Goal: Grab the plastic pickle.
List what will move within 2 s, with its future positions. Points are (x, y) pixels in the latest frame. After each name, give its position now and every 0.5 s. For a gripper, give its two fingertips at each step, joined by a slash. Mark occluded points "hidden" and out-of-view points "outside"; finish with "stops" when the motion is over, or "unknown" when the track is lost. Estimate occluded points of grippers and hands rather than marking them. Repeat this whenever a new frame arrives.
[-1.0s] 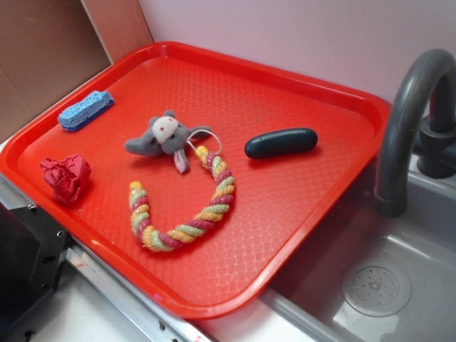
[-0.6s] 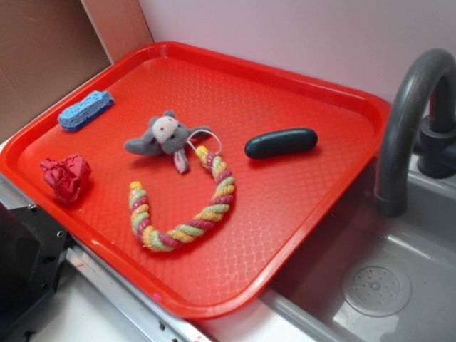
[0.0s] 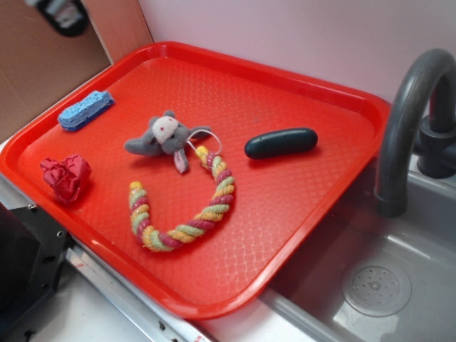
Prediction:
robot's right gripper: outside/(84, 8) (183, 20)/(199, 45) (259, 78)/(275, 107) (278, 123)/(291, 155) (281, 129)/(293, 159)

